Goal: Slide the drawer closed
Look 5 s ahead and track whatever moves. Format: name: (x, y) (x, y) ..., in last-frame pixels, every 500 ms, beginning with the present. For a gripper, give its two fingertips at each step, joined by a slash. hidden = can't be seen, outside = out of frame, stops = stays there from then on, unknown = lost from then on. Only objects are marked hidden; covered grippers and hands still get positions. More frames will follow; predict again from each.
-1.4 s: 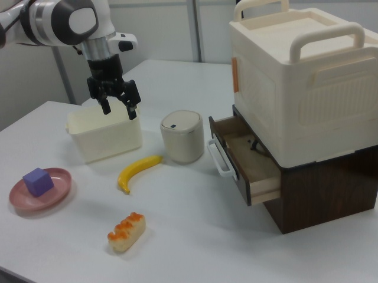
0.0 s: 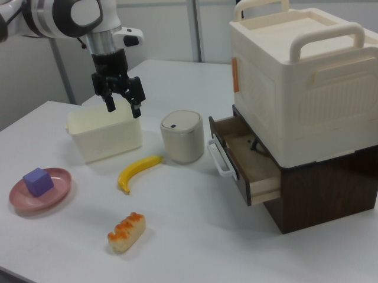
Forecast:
wooden drawer with white handle: (243, 159) (243, 159) (243, 159) (243, 159) (243, 159) (243, 159) (243, 159) (243, 159) (250, 156) (255, 153) (257, 153)
gripper: (136, 116)/(113, 111) (139, 117)/(116, 111) (139, 118)/(115, 113) (134, 118)/(111, 116) (125, 120)/(124, 120) (130, 124)/(129, 124) (158, 142)/(158, 142) (193, 158)/(193, 158) (214, 158)/(214, 158) (236, 156)/(236, 156) (241, 156)/(241, 156)

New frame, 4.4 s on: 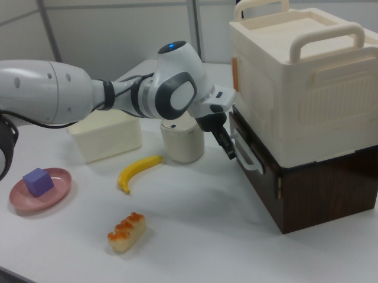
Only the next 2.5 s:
gripper: (233, 156)/(233, 156) (241, 156)/(240, 156) (231, 147)/(231, 147) (194, 135)/(194, 135) (157, 125)/(156, 125) (148, 122)/(134, 119)

